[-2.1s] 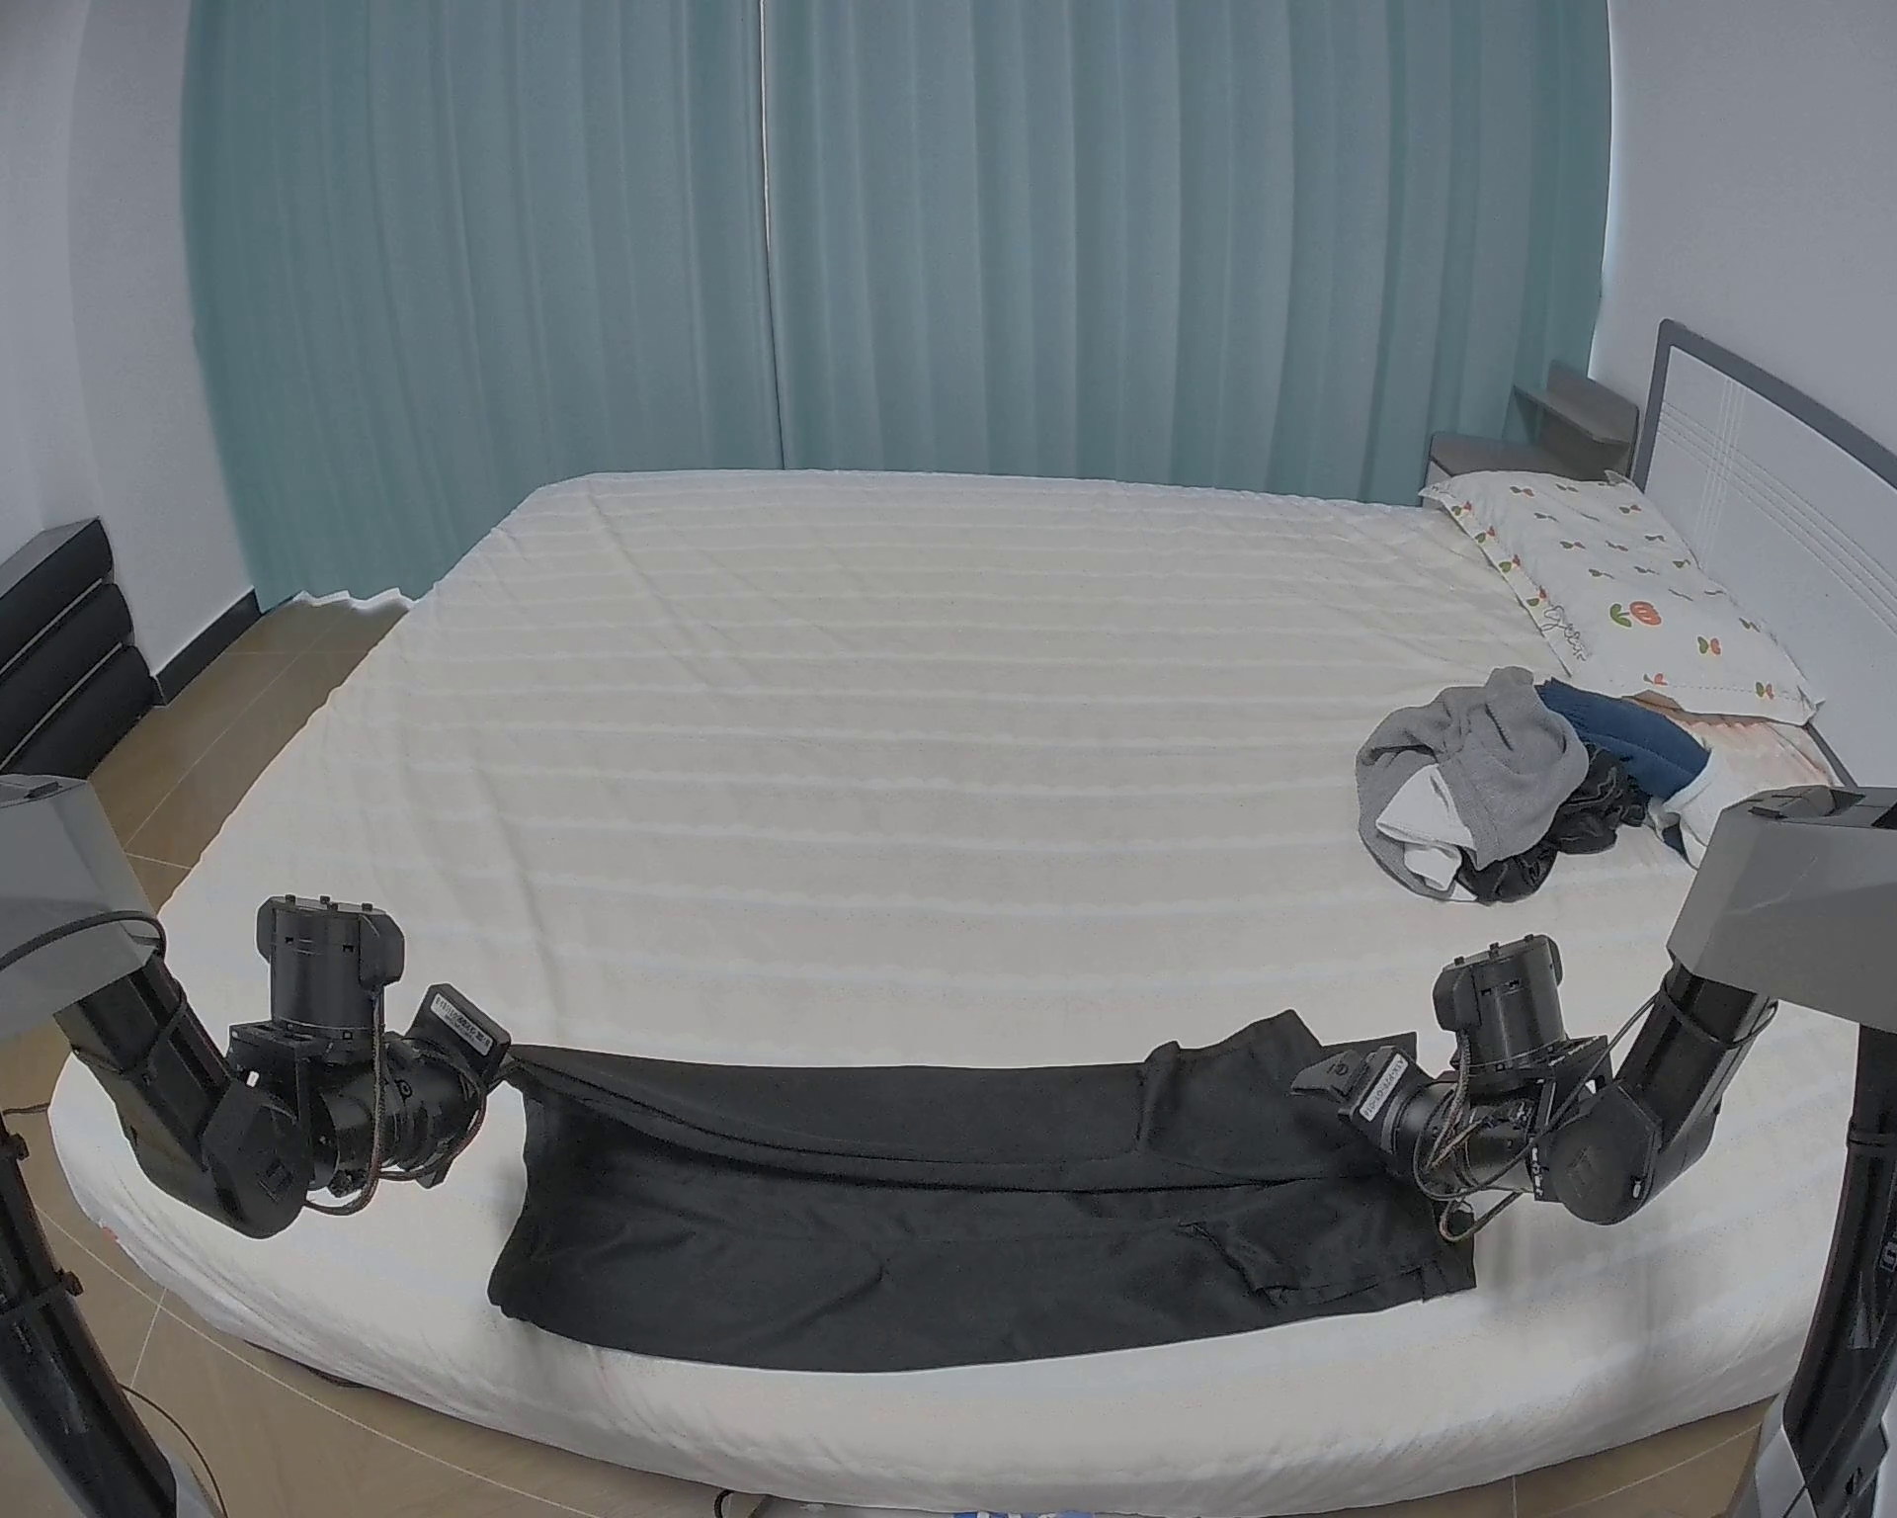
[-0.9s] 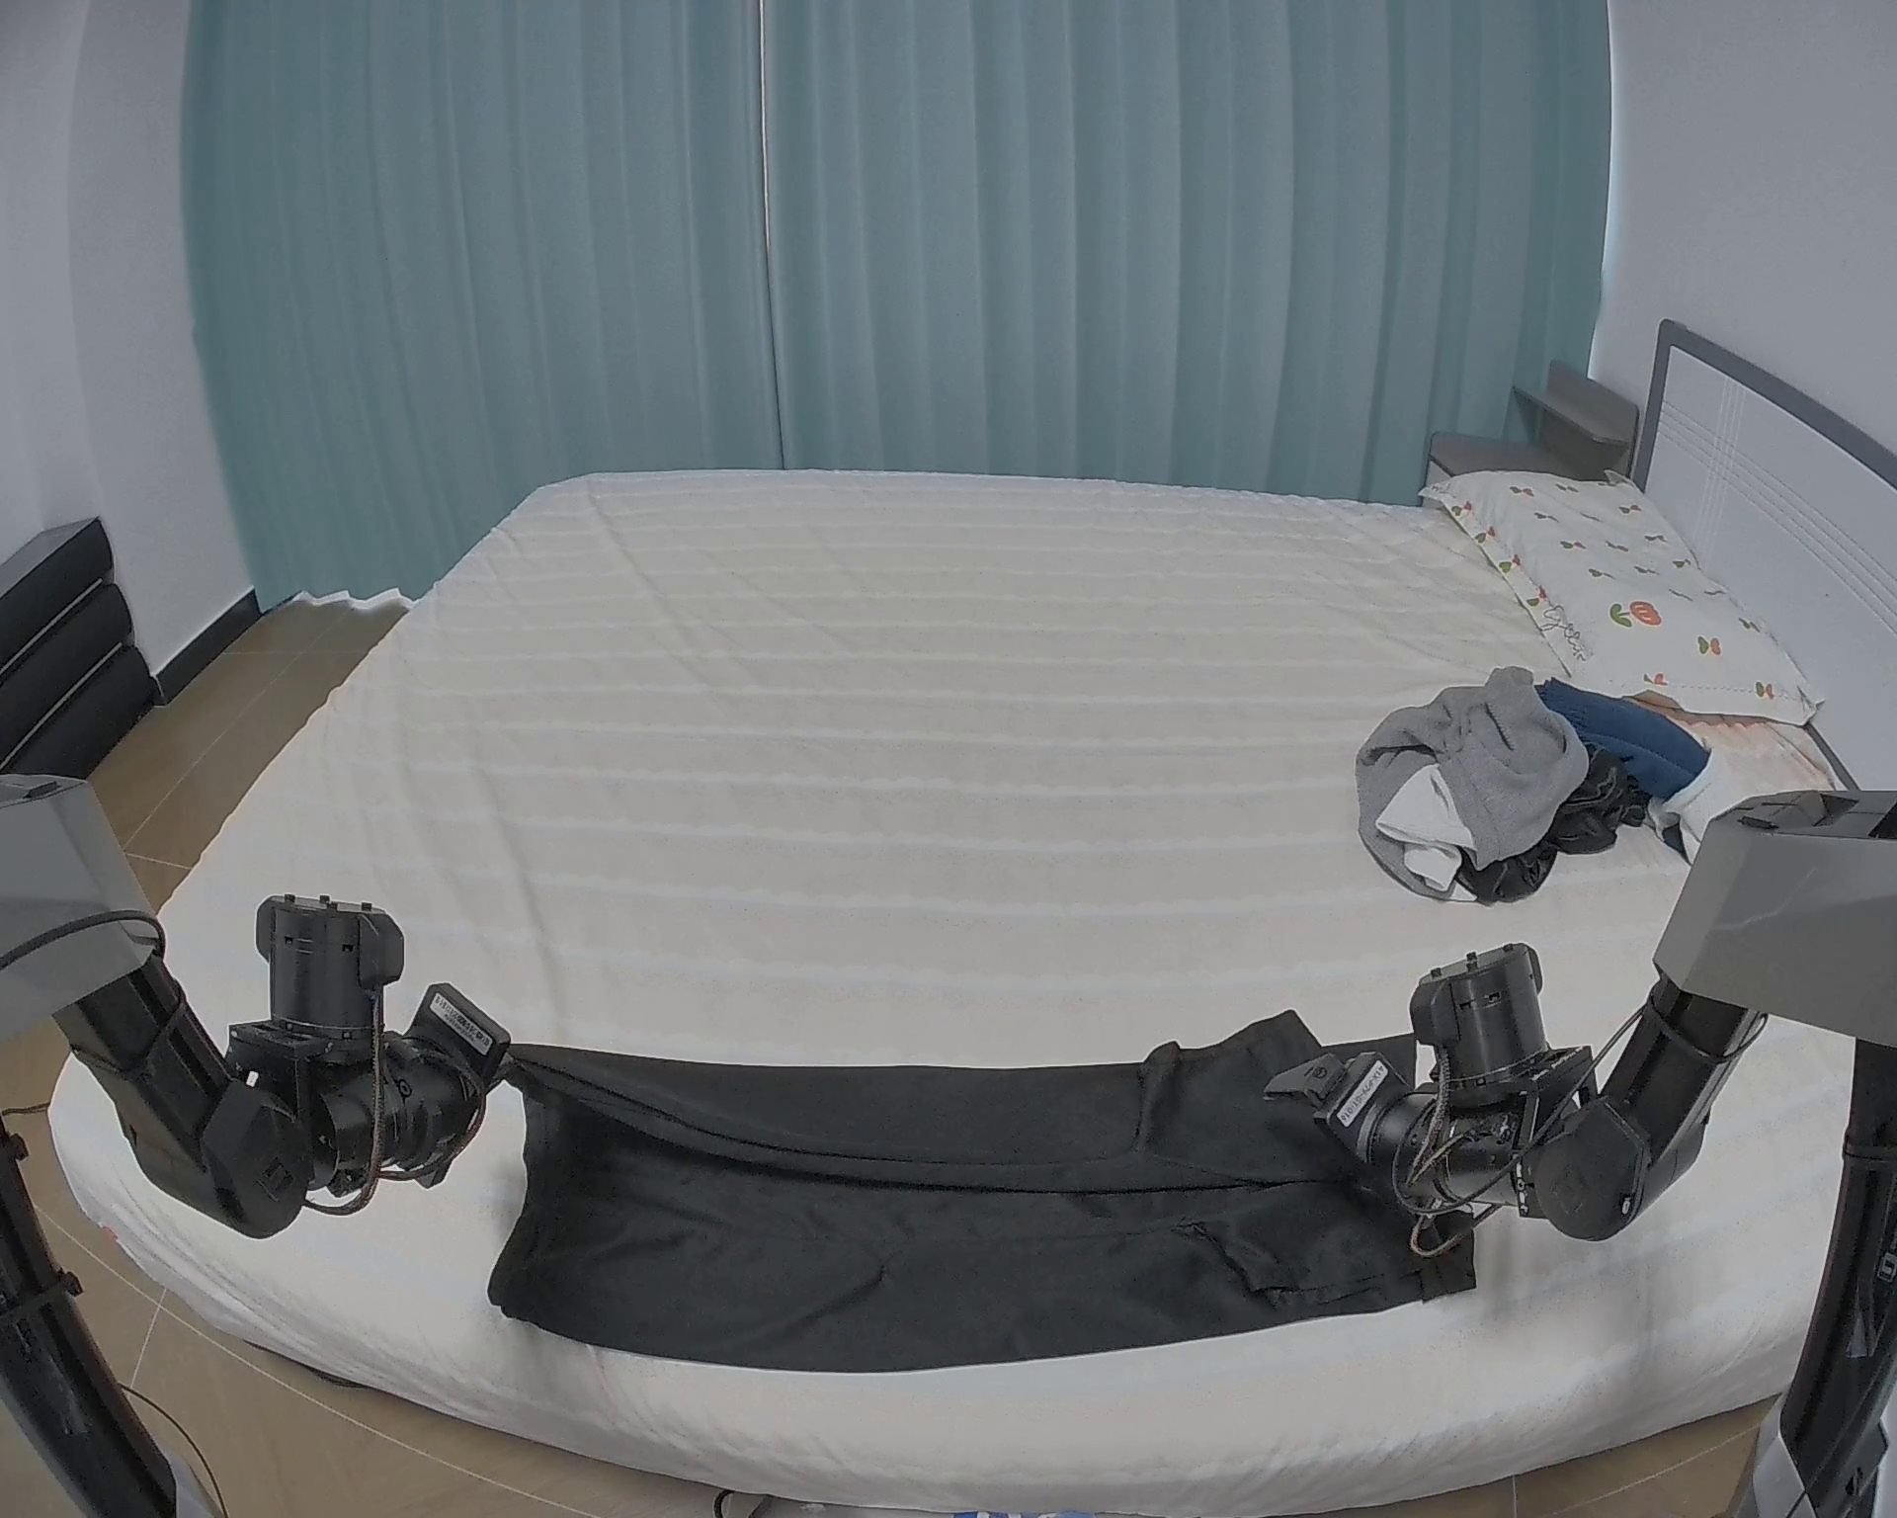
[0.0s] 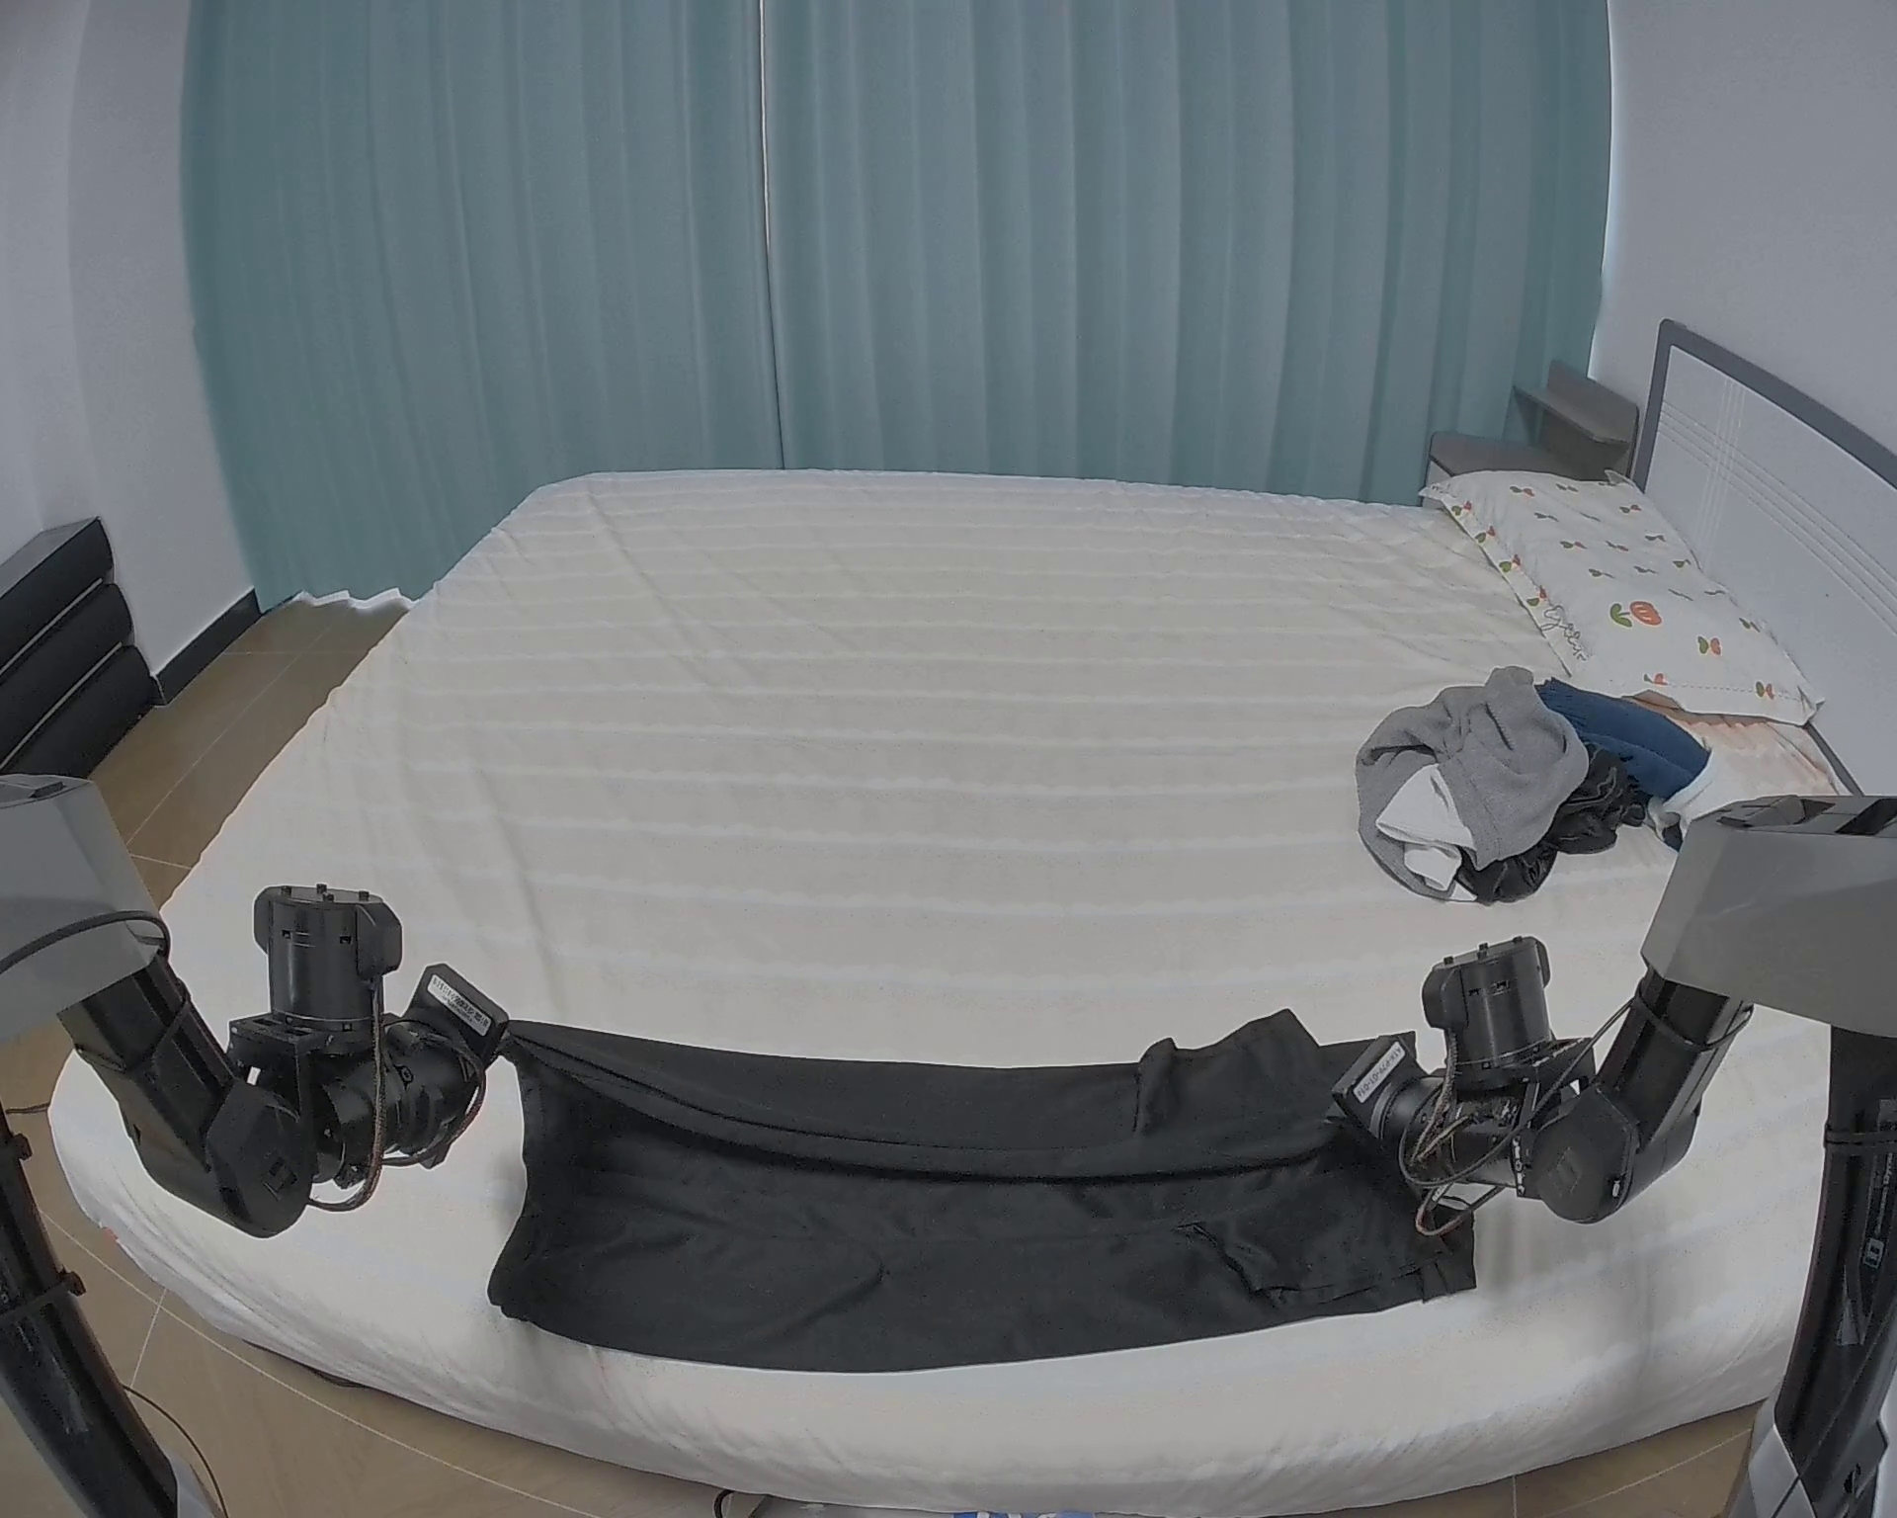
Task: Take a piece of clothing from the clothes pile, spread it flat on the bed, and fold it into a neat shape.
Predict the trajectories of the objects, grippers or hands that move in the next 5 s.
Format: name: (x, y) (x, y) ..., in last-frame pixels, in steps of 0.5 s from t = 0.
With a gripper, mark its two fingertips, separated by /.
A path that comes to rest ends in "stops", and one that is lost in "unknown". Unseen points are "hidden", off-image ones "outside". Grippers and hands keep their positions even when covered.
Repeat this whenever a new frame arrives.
black trousers: (972, 1195) (962, 1147) (970, 1185) (976, 1200) stops
robot's left gripper: (498, 1041)/(501, 1034) (491, 935)/(493, 928) (497, 1035)/(501, 1029) (519, 1161)/(524, 1157) (467, 1215)/(566, 1154) (494, 1092)/(566, 998) (518, 1110)/(589, 1021) (520, 1089)/(524, 1084) stops
robot's right gripper: (1337, 1101)/(1341, 1107) (1360, 904)/(1362, 910) (1368, 1035)/(1372, 1040) (1362, 1129)/(1366, 1133) (1334, 1069)/(1410, 1141) (1373, 954)/(1422, 1047) (1378, 966)/(1411, 1066) (1375, 973)/(1409, 1072) (1373, 973)/(1414, 1064) (1359, 968)/(1407, 1051) (1388, 1009)/(1392, 1013)

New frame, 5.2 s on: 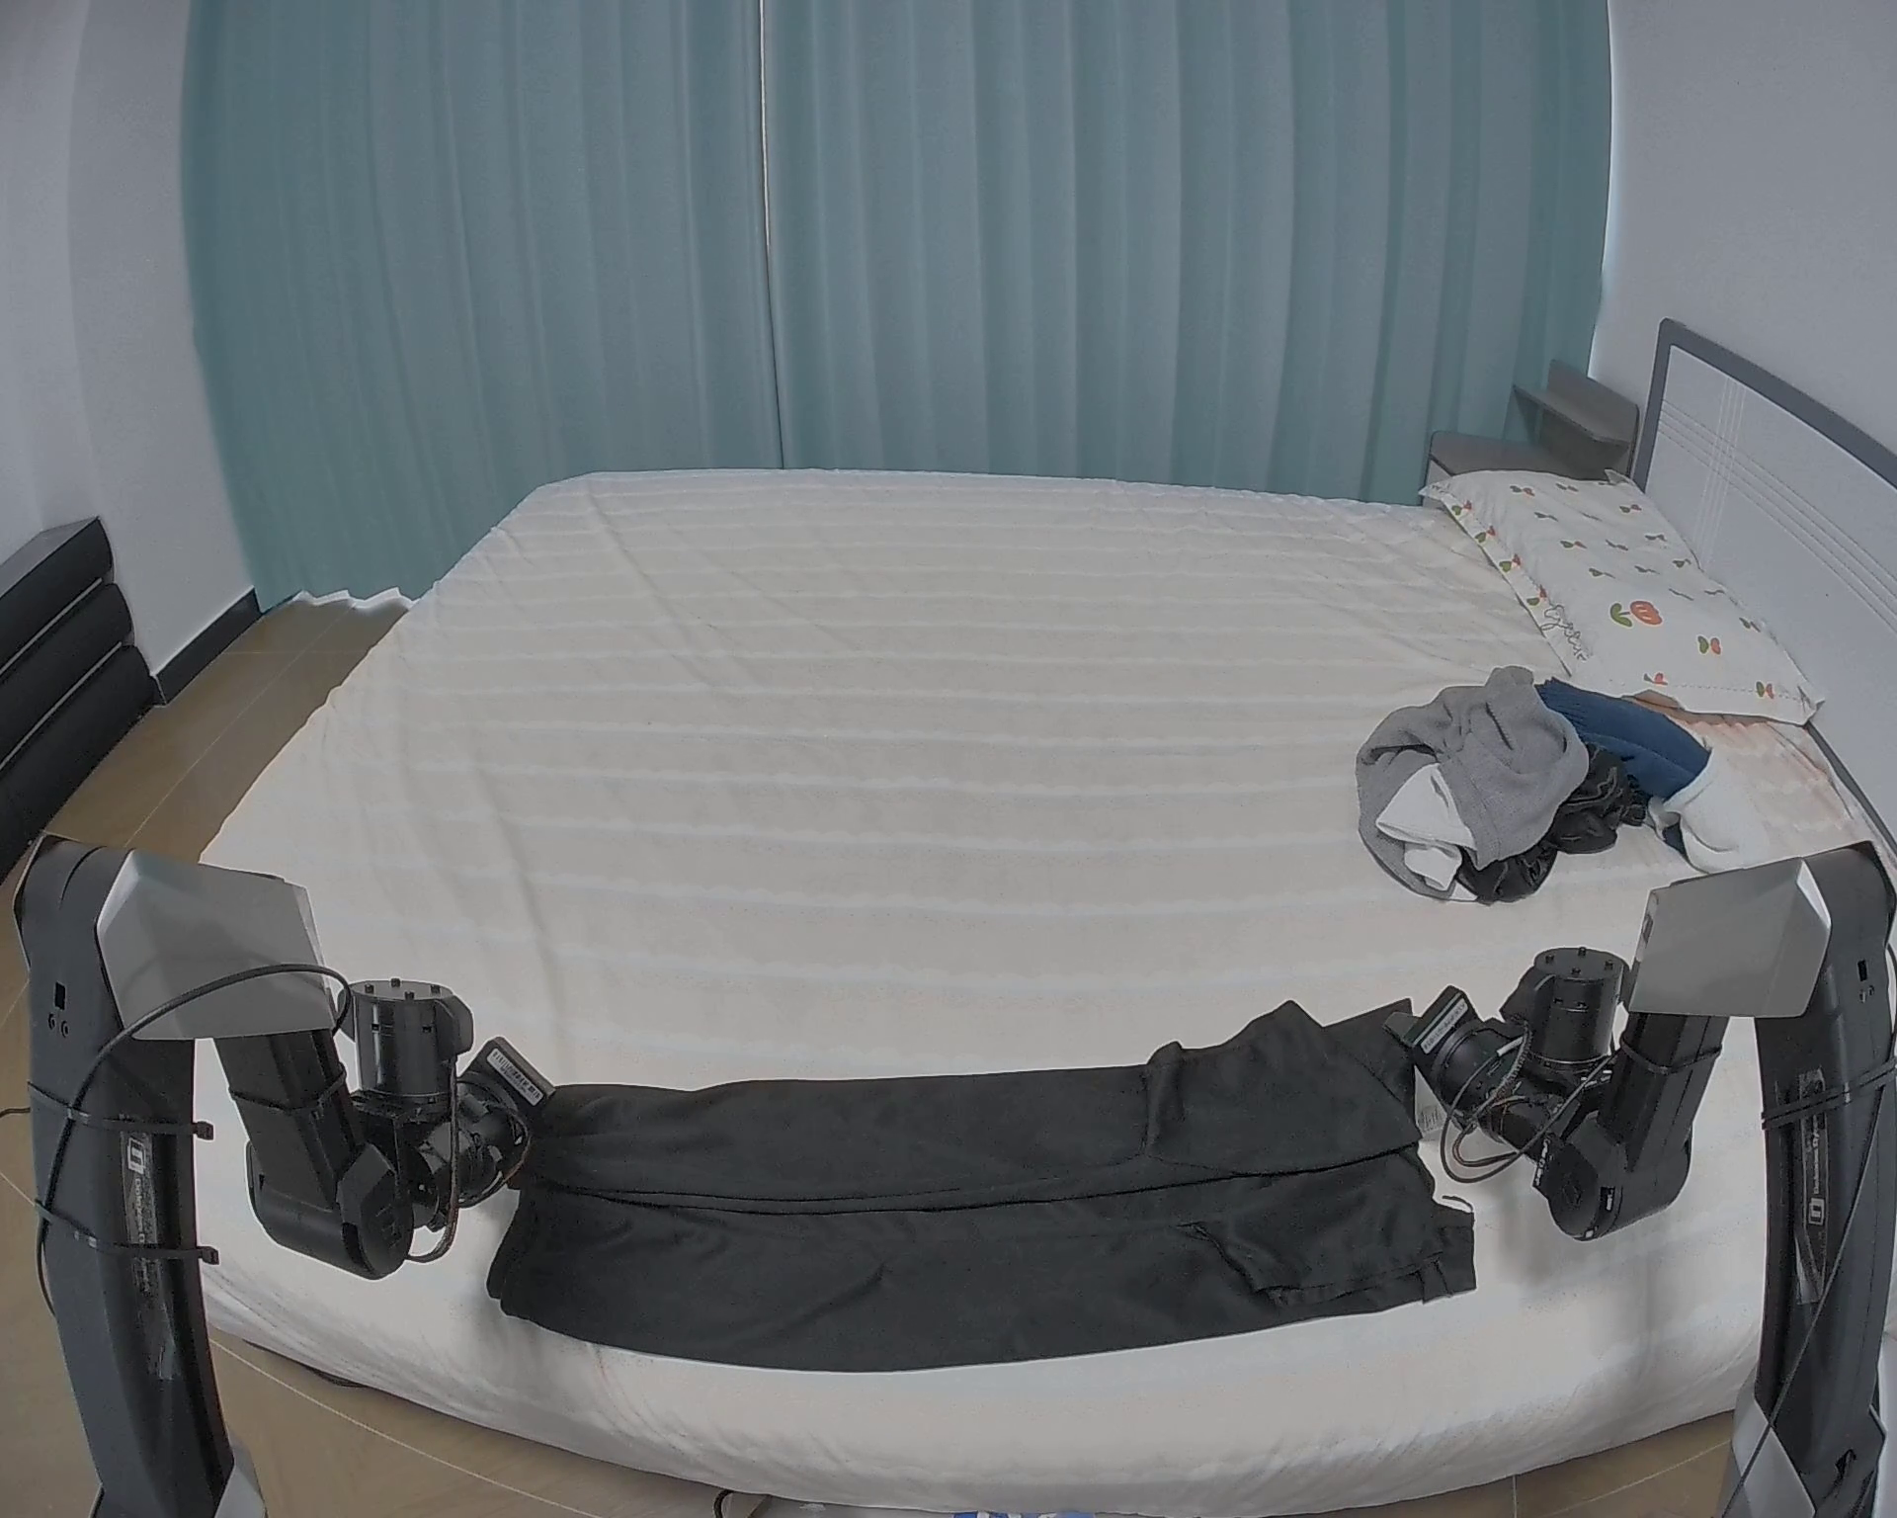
black trousers: (984, 1201) (981, 1204) (981, 1204) (981, 1204) (978, 1207) (978, 1207) (979, 1198) (981, 1164) stops
robot's left gripper: (520, 1088)/(524, 1083) (495, 1121)/(551, 1051) (487, 1125)/(547, 1029) (487, 1128)/(546, 1032) (486, 1128)/(546, 1032) (484, 1132)/(544, 1036) (469, 1120)/(527, 1022) (489, 1112)/(560, 1026) (486, 1065)/(577, 996) (581, 1065)/(662, 976) (558, 1187)/(660, 1124)
robot's right gripper: (1397, 1010)/(1400, 1014) (1380, 946)/(1434, 1020) (1322, 1005)/(1395, 1054) (1335, 1078)/(1366, 1096) (1377, 1123)/(1380, 1126) (1370, 1108)/(1413, 1140) (1444, 976)/(1465, 1071) (1449, 972)/(1467, 1067) (1444, 979)/(1463, 1074) stops

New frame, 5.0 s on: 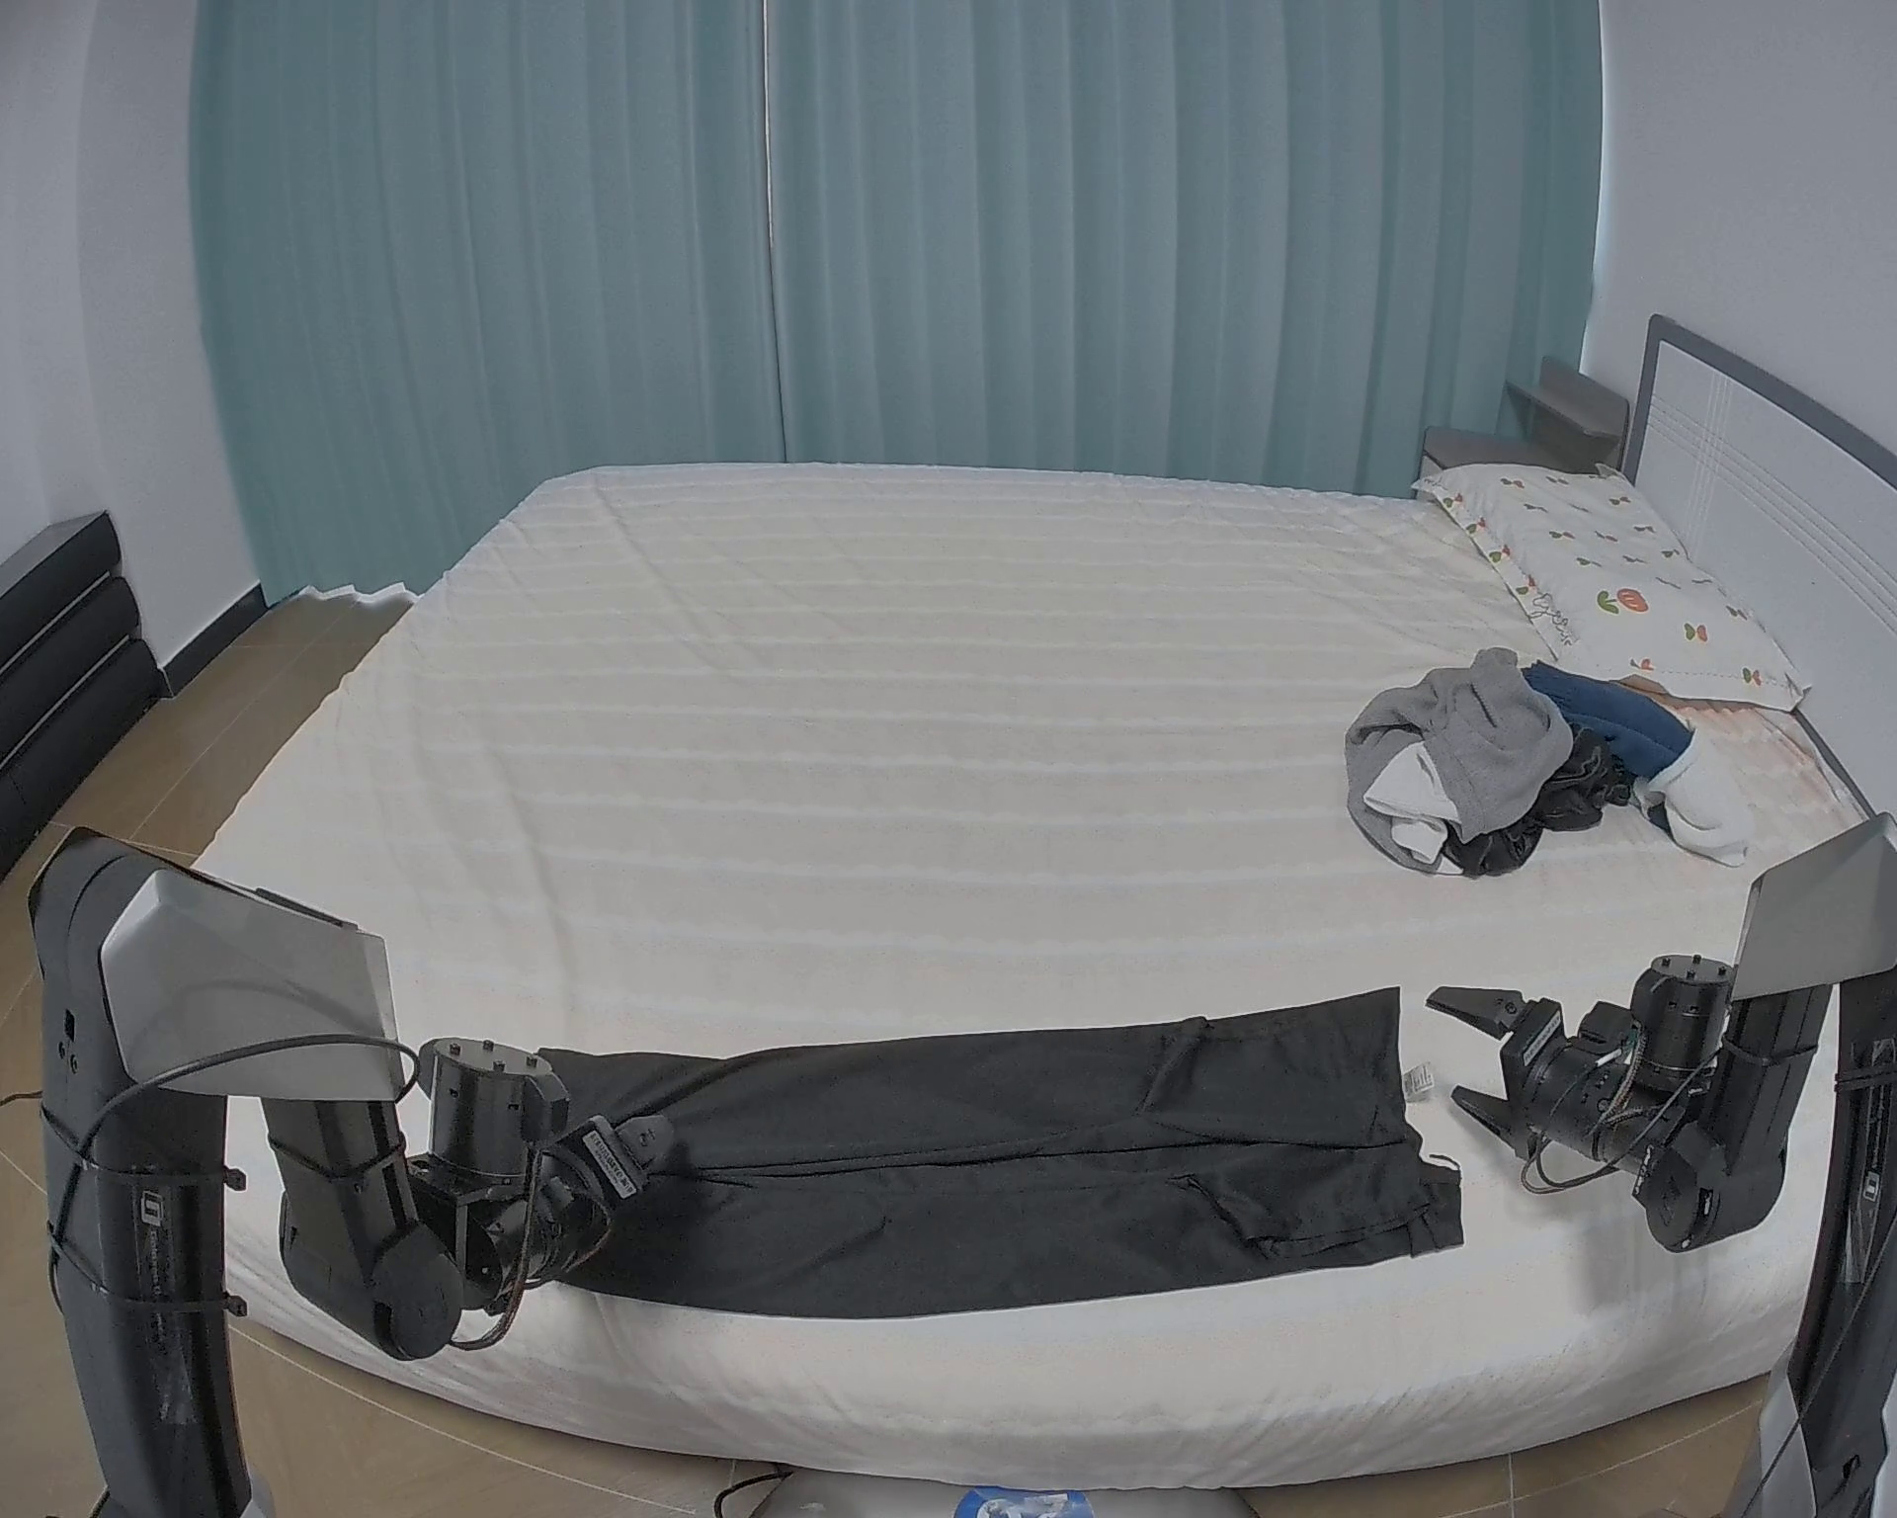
robot's left gripper: (558, 1187)/(660, 1124) (510, 1105)/(602, 1028) (519, 1072)/(590, 983) (532, 1074)/(604, 991) (548, 1036)/(552, 1031) (531, 1024)/(534, 1019) (492, 1064)/(554, 975) (516, 1116)/(609, 1061) (533, 1129)/(634, 1082) (584, 1122)/(591, 1119) (540, 1085)/(547, 1082)

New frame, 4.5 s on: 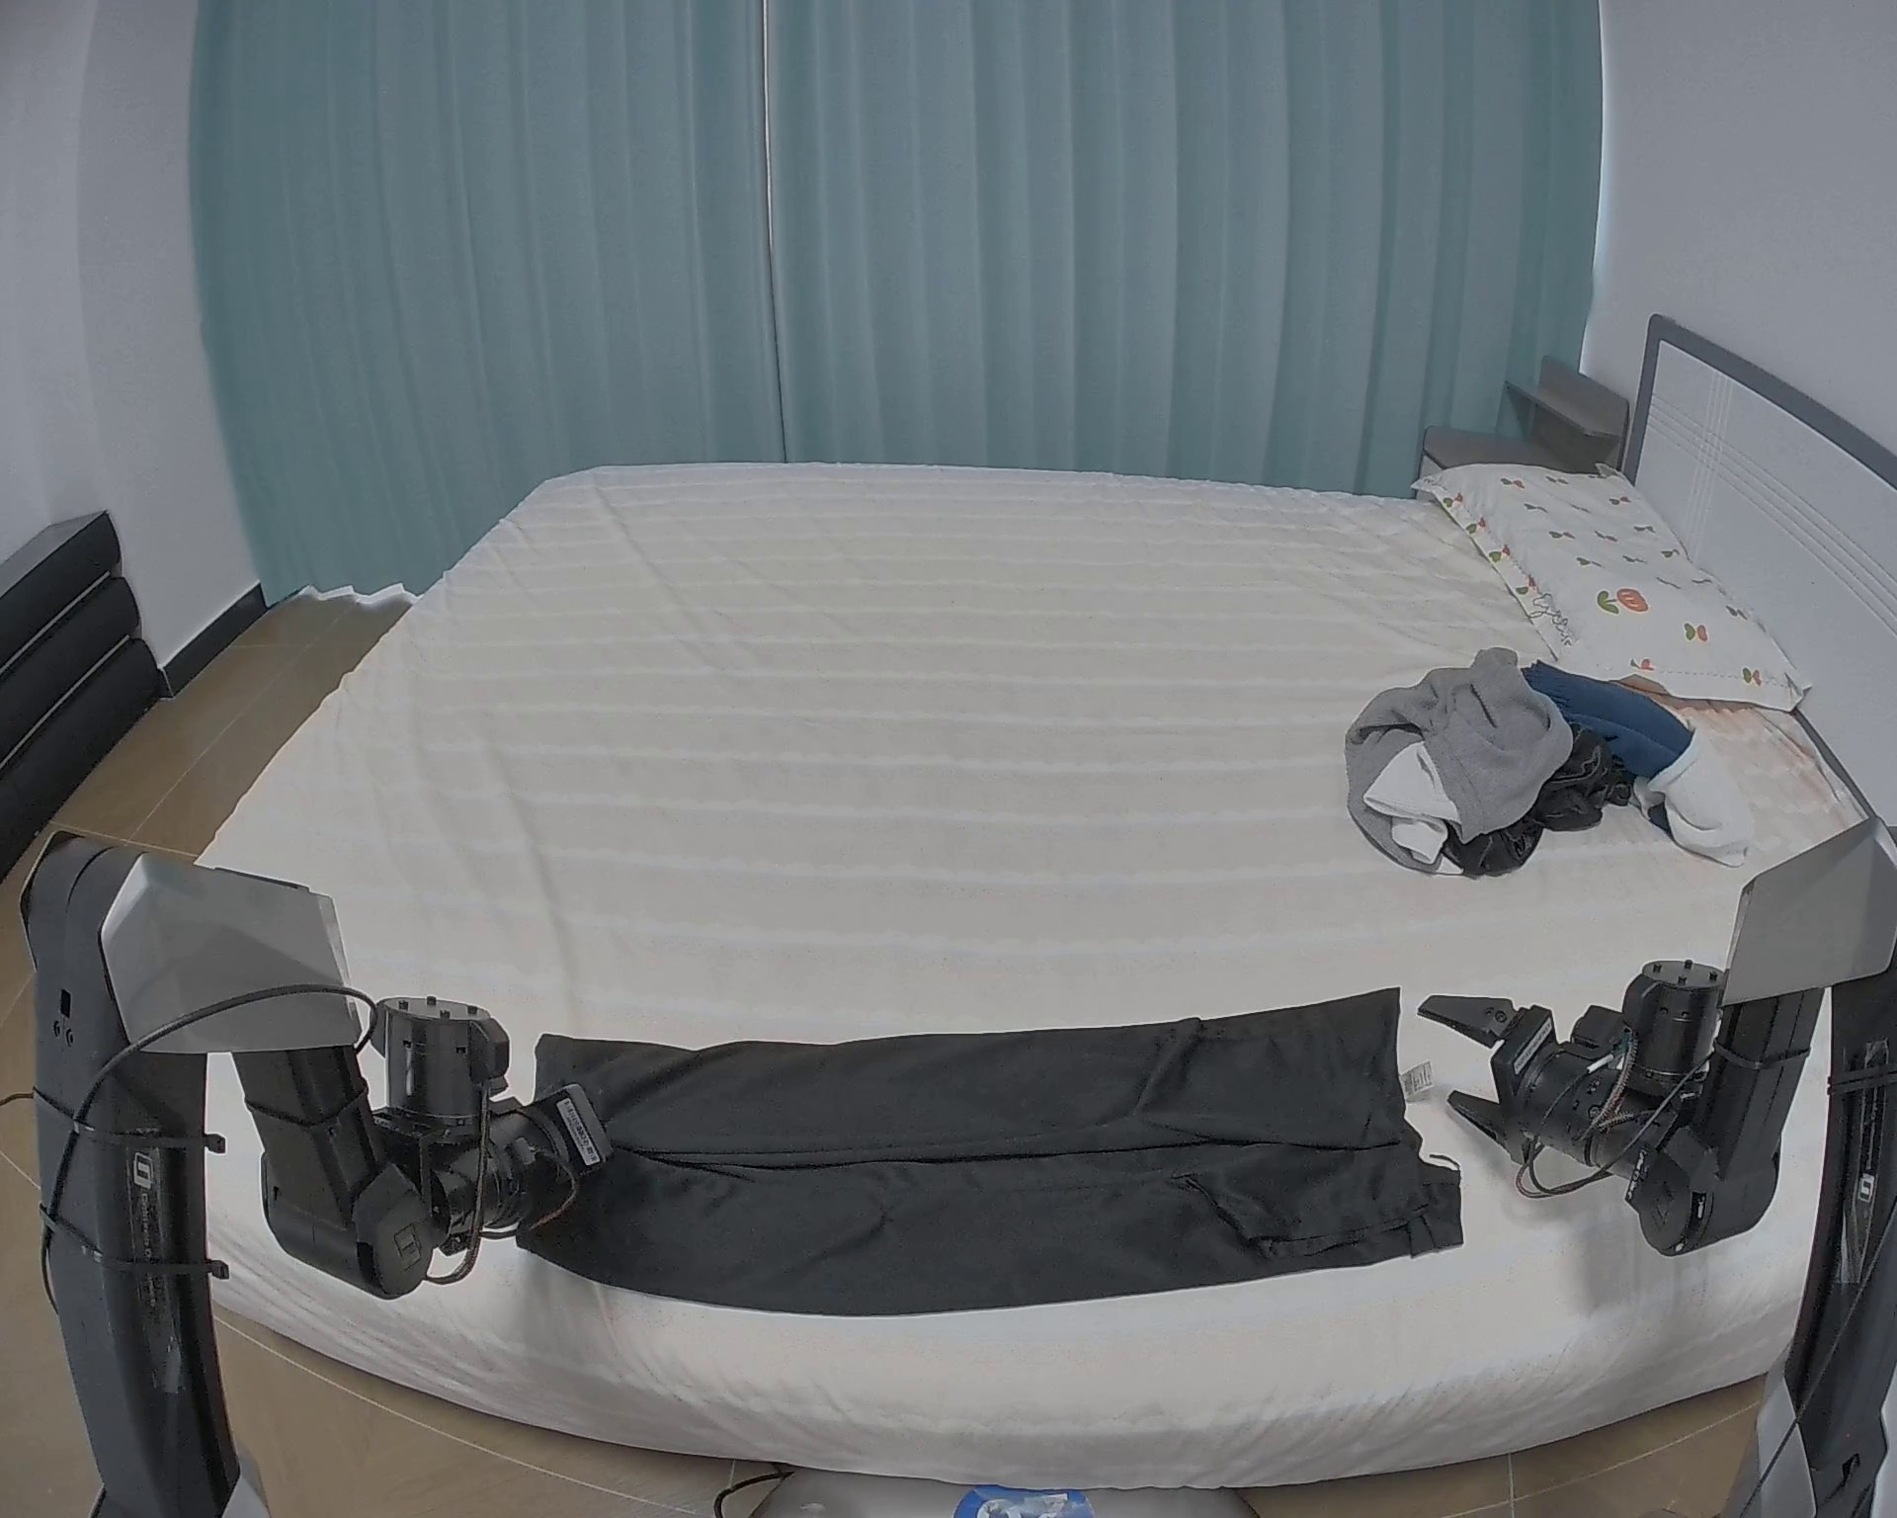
black trousers: (978, 1159) (972, 1153) (937, 1142) (937, 1133) (943, 1112) (917, 1114) (887, 1118) (844, 1127) (812, 1137) stops
robot's left gripper: (584, 1122)/(591, 1119) (540, 1085)/(547, 1082) (499, 1040)/(505, 1036) (502, 1048)/(508, 1044) (512, 1040)/(518, 1035) (584, 1007)/(590, 1002) (709, 986)/(717, 981) (873, 1008)/(883, 1005) (936, 1029)/(945, 1025) (888, 1053)/(1019, 980) (728, 1082)/(844, 996)

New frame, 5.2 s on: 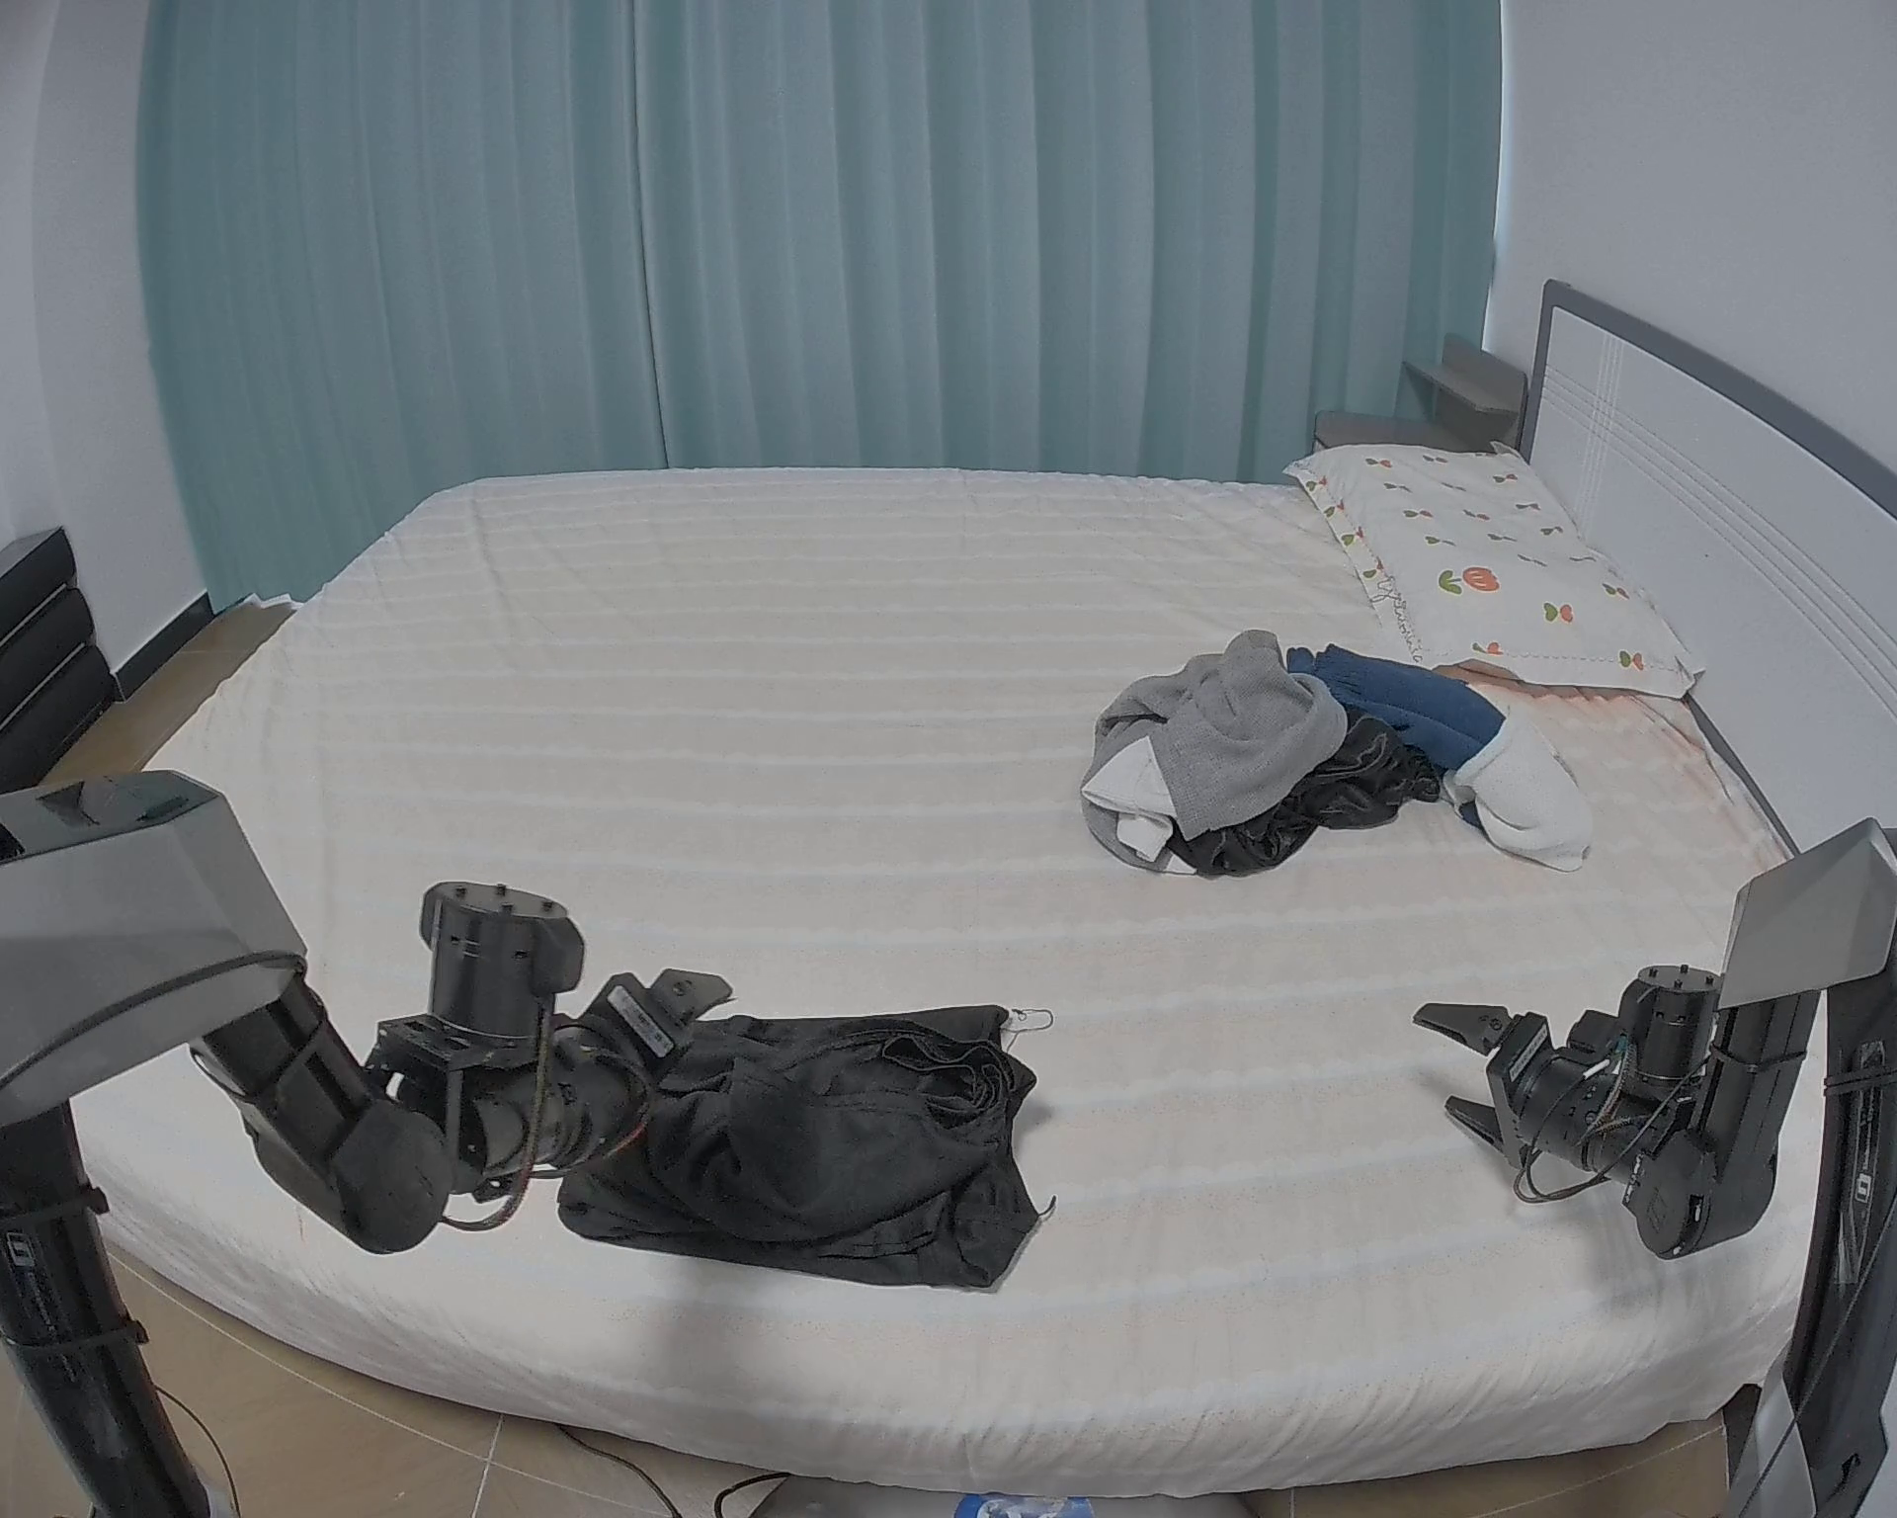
black trousers: (812, 1144) (878, 1146) (944, 1147) (1045, 1146) (1148, 1146) (1186, 1156) stops
robot's left gripper: (642, 1094)/(730, 991) (570, 1128)/(623, 1012) (568, 1135)/(620, 1019) (569, 1137)/(622, 1021) stops
robot's right gripper: (1427, 1003)/(1455, 1090) (1426, 1004)/(1455, 1090) (1425, 1006)/(1455, 1091) (1425, 1004)/(1455, 1089) (1368, 952)/(1412, 1035) (1176, 972)/(1266, 1012) (1104, 1037)/(1202, 1050) (1135, 1095)/(1183, 1096) (1261, 1096)/(1267, 1097) (1417, 1155)/(1421, 1157) (1396, 1189)/(1440, 1201)

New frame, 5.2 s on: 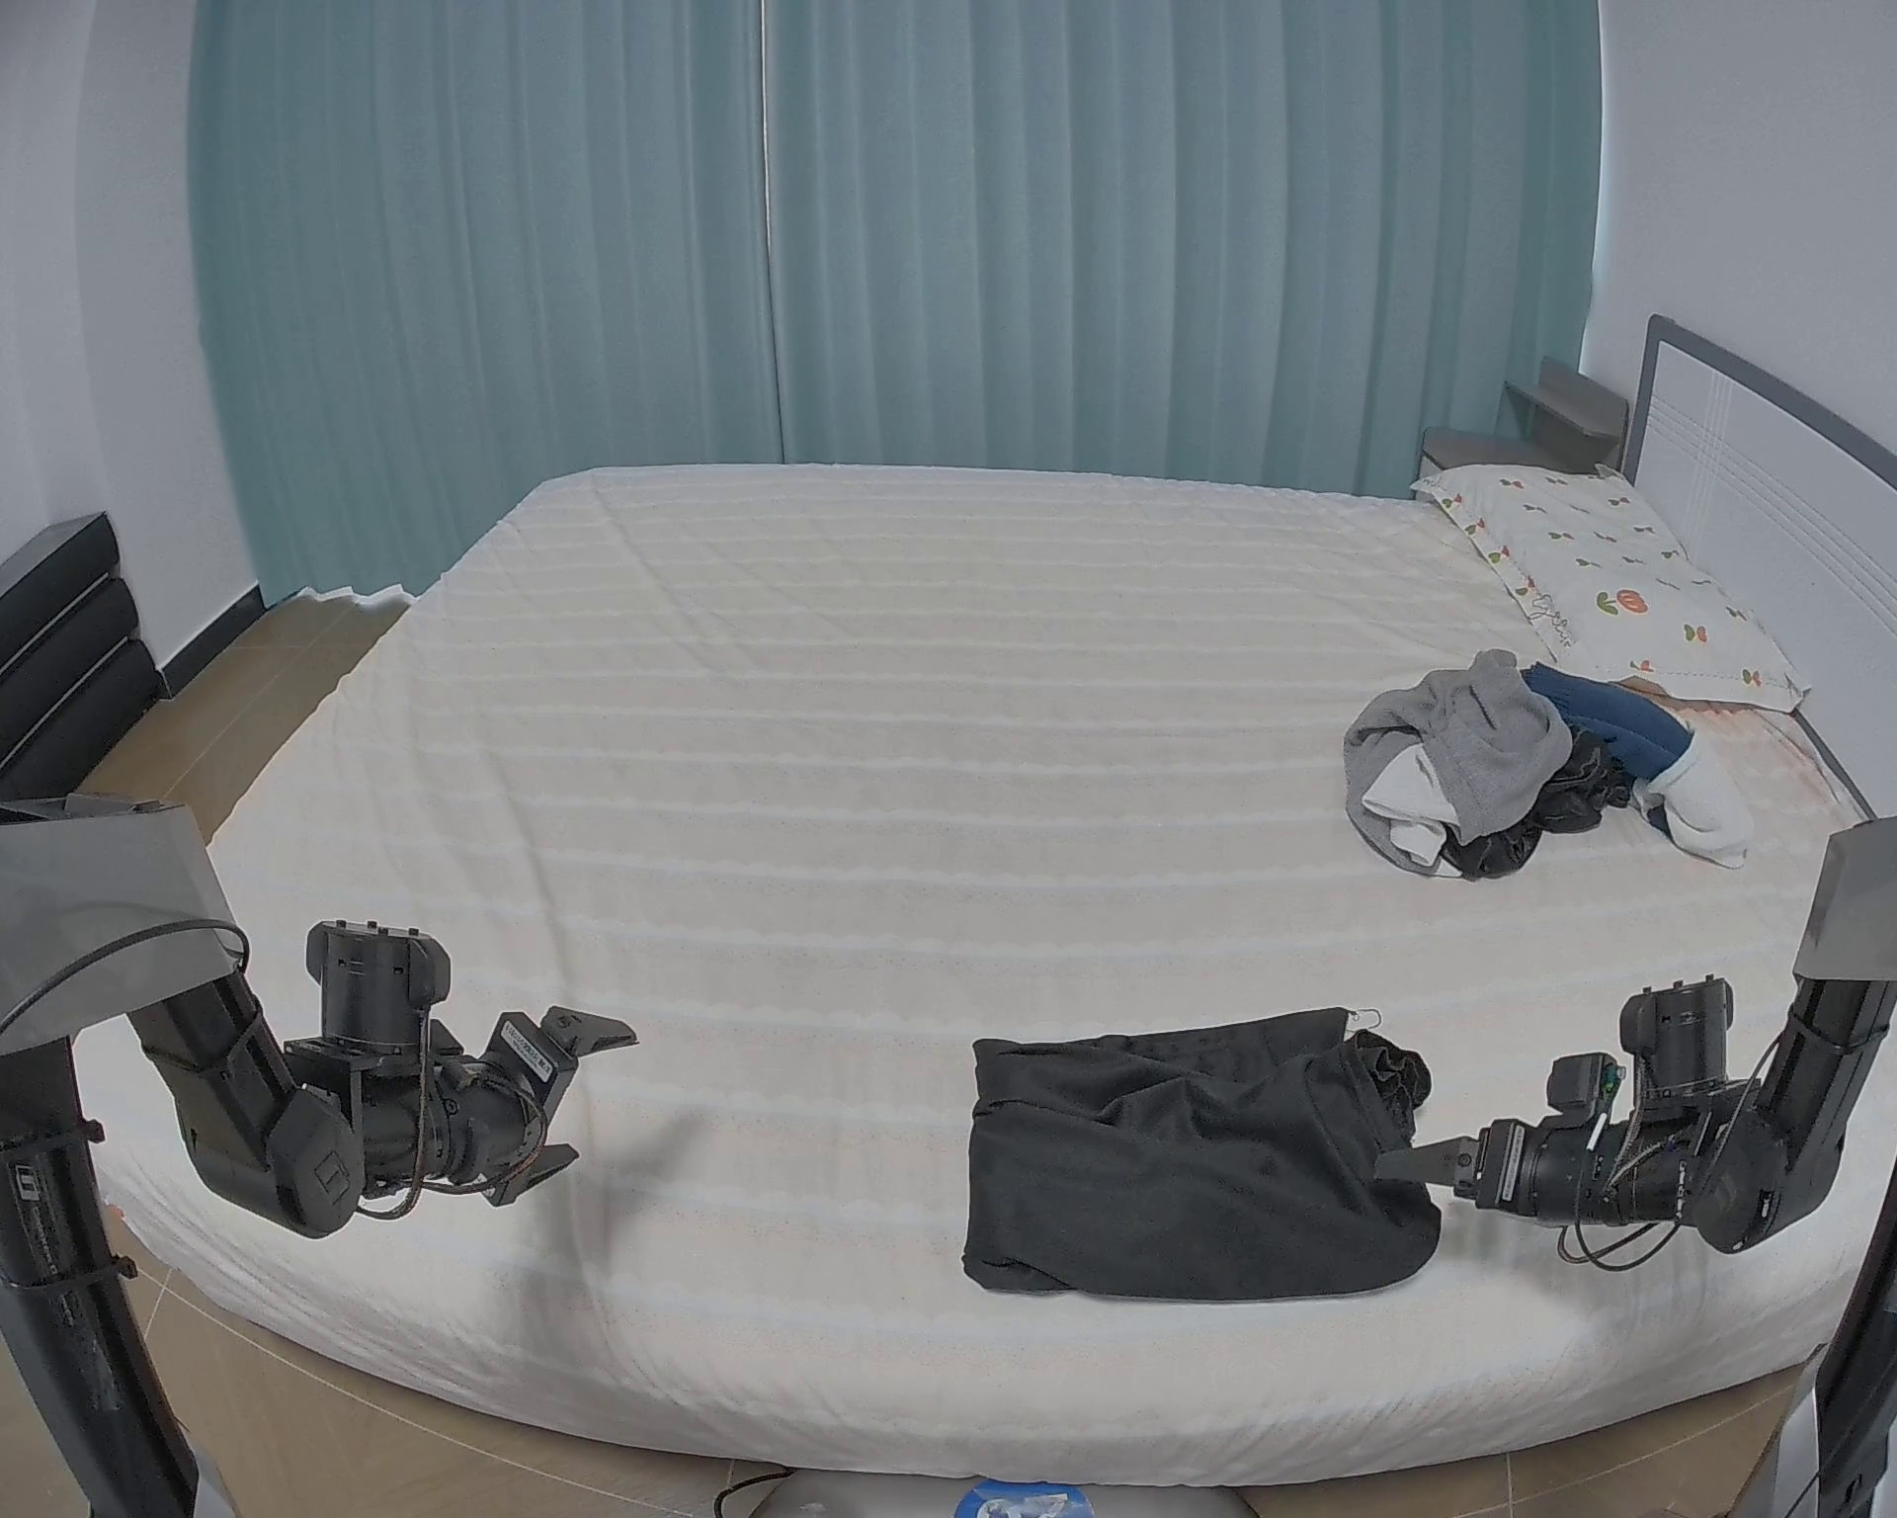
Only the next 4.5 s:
robot's right gripper: (1382, 1154)/(1459, 1178) (1323, 1035)/(1394, 1088) (1343, 1041)/(1353, 1049) (1381, 1006)/(1385, 1011) (1398, 982)/(1406, 999) (1390, 969)/(1428, 1052) (1395, 1136)/(1449, 1166) (1370, 1185)/(1419, 1201) (1415, 1221)/(1419, 1222) (1412, 1234)/(1445, 1237)

